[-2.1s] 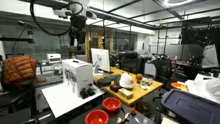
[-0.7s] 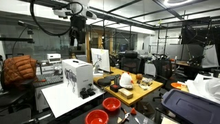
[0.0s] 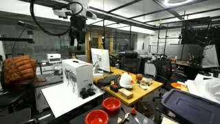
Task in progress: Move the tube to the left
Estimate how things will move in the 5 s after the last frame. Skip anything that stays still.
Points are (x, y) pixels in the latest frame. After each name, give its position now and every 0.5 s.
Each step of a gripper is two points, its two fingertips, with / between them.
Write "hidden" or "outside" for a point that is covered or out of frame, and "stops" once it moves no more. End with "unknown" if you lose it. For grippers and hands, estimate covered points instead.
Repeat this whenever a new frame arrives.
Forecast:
gripper: (79, 50)/(72, 46) (86, 52)/(79, 48) (97, 58)/(89, 54) (102, 68)/(95, 63) (111, 74)/(103, 69) (117, 84)/(110, 78) (123, 92)/(117, 85) (134, 97)/(127, 88) (132, 92)/(125, 84) (120, 94)/(116, 86) (117, 101)/(114, 92)

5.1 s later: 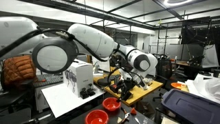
gripper: (117, 102)/(114, 93) (117, 107)/(114, 97) (122, 114)/(119, 104) (126, 120)/(122, 109) (125, 122)/(123, 111) (124, 117)/(122, 107) (123, 117)/(122, 107) outside/(119, 120) outside/(124, 123) outside outside

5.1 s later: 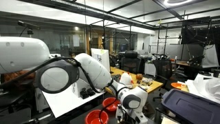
blue and white toothpaste tube: hidden hidden hidden hidden hidden hidden hidden (117, 122) (108, 120) (101, 116) (97, 113)
gripper: outside outside outside outside outside outside outside outside/(120, 123) (110, 122)/(110, 121) (103, 119)/(103, 118) (99, 116)/(99, 115)

